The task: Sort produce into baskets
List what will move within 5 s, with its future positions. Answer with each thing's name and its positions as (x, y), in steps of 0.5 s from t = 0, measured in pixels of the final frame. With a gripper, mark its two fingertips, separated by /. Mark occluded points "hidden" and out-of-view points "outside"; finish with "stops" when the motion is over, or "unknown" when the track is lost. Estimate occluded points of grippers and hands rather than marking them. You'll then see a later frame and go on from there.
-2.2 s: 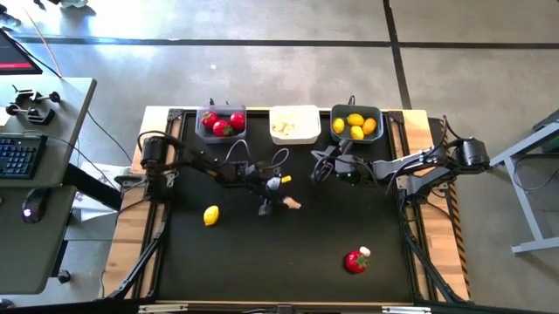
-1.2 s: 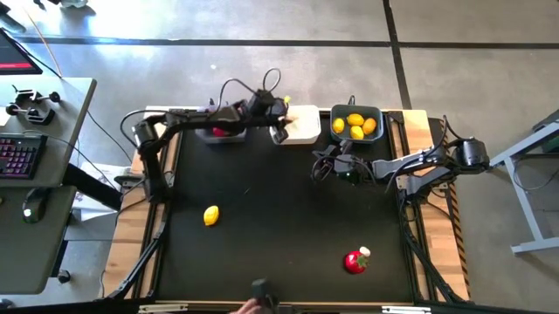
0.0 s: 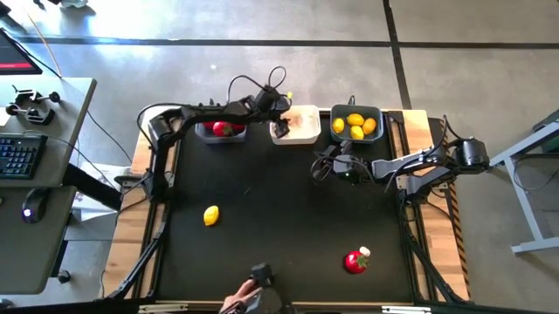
yellow lemon: (211, 215) (211, 215) (211, 215) (211, 215) (211, 215) (211, 215) hidden hidden (229, 209) (267, 160) (273, 158)
left gripper: (289, 113)/(289, 126) (272, 140)/(272, 151) (255, 167)/(254, 175) (238, 194)/(237, 199) (230, 200)/(222, 210) (221, 207)/(207, 221) (218, 210)/(206, 222) (224, 208)/(214, 219) (234, 203)/(226, 215) (268, 154)/(266, 168) (273, 151)/(271, 165)
right gripper: (312, 174)/(313, 154) (307, 175)/(308, 160) (302, 176)/(304, 167) (298, 177)/(300, 173) (298, 176)/(300, 170) (298, 175)/(300, 166) (298, 174)/(300, 165) (298, 173)/(300, 165) (298, 173)/(300, 164) (294, 167)/(298, 157) (287, 164)/(291, 154)

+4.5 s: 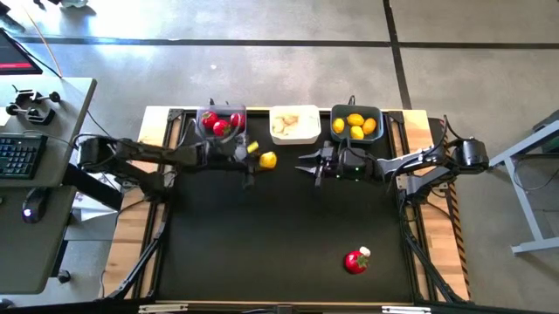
yellow lemon: (267, 160) (273, 158) (278, 155) (282, 153) hidden hidden hidden hidden (361, 133) stops
left gripper: (268, 154)/(266, 168) (273, 151)/(271, 165) (279, 149)/(276, 162) (283, 147)/(281, 161) (284, 152)/(282, 166) (284, 157)/(284, 172) (285, 160)/(285, 176) (285, 161)/(285, 176) (286, 162)/(285, 177) stops
right gripper: (294, 167)/(298, 157) (287, 164)/(291, 154) (280, 160)/(284, 151) (280, 155)/(283, 146) (306, 147)/(309, 137) (333, 138)/(335, 128) (350, 134)/(352, 123) (353, 136)/(356, 125) (355, 137)/(357, 125) (350, 138)/(353, 124) (341, 158)/(345, 144)

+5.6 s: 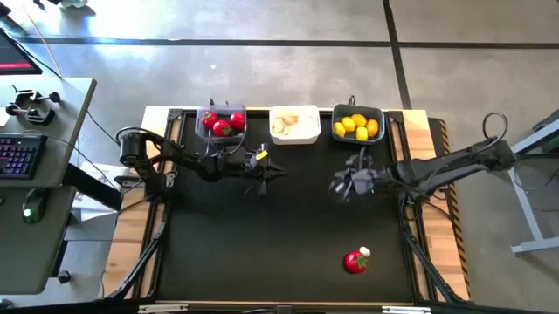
red tomato: (355, 263) (355, 263) hidden hidden (356, 263) (355, 261) (344, 234) (310, 188) (287, 152) (281, 124) (279, 114)
white garlic bulb: (364, 251) (364, 251) hidden hidden hidden hidden (376, 233) stops
left gripper: (288, 171)/(287, 174) (289, 170)/(288, 173) (291, 166)/(291, 169) (291, 166)/(291, 169) (291, 166)/(291, 169) (290, 165)/(290, 168) (281, 159)/(281, 162) (259, 151)/(260, 154) (247, 145)/(249, 149) (244, 139)/(247, 144) (256, 120)/(268, 133)
right gripper: (329, 189)/(335, 174) (347, 244)/(341, 229) (361, 266)/(347, 251) (362, 267)/(347, 253) (363, 267)/(348, 255) (361, 267)/(348, 253) (346, 242)/(338, 226) (311, 196)/(309, 180) (287, 160)/(291, 147) (278, 133)/(287, 123) (276, 122)/(286, 116)

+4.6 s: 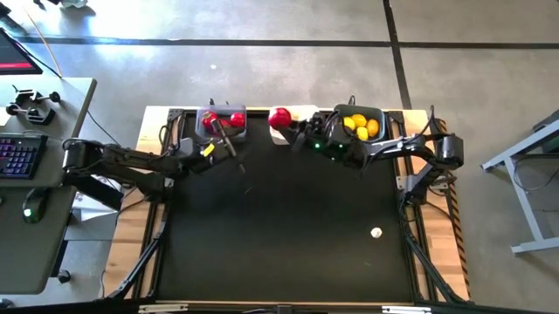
left gripper: (244, 138)/(246, 143) (259, 115)/(273, 131) (259, 114)/(274, 127) (263, 117)/(271, 125) (265, 116)/(273, 126) (265, 113)/(277, 128) (265, 111)/(277, 127) (265, 110)/(278, 126) (266, 112)/(277, 132) (270, 112)/(276, 131) (271, 113)/(276, 130)

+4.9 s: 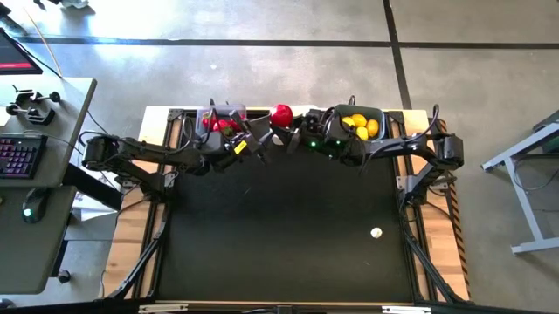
red tomato: (281, 116) (280, 118) (279, 122) (267, 127) (245, 126) (233, 123) (233, 123) (233, 126) stops
left gripper: (272, 113)/(276, 130) (271, 115)/(275, 131) (259, 125)/(265, 132) (238, 132)/(245, 133) (226, 128)/(229, 135) (215, 132)/(217, 136) (216, 133)/(218, 136) (216, 133)/(218, 136) (216, 133)/(218, 136) (219, 135)/(221, 138) (228, 141)/(229, 145)
right gripper: (273, 127)/(290, 118) (273, 128)/(289, 119) (271, 131)/(287, 122) (261, 136)/(273, 125) (242, 135)/(248, 121) (229, 131)/(235, 117) (225, 130)/(235, 116) (225, 132)/(235, 116) (225, 134)/(234, 115) (237, 142)/(245, 122) (265, 158)/(273, 139)

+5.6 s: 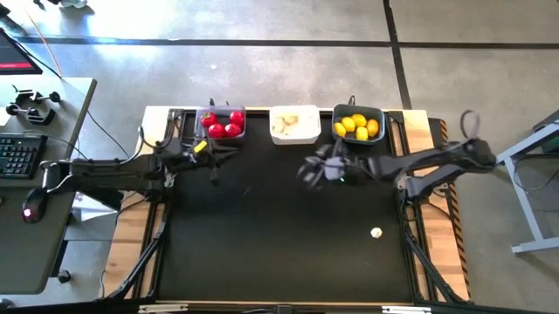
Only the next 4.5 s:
white garlic bulb: (376, 233) (376, 233) (376, 233) (376, 233) hidden hidden (307, 134) (299, 126) (294, 123) (293, 126)
left gripper: (238, 148)/(239, 152) (247, 150)/(247, 153) (249, 146)/(250, 148) (248, 145)/(249, 148) (247, 141)/(248, 145) stops
right gripper: (299, 177)/(306, 160) (350, 218)/(347, 202) (370, 235)/(363, 221) (378, 237)/(369, 226) (376, 234)/(370, 228) (335, 211)/(333, 204) (307, 139)/(308, 131) (298, 130)/(300, 122) (293, 126)/(295, 115) (293, 128)/(294, 113)

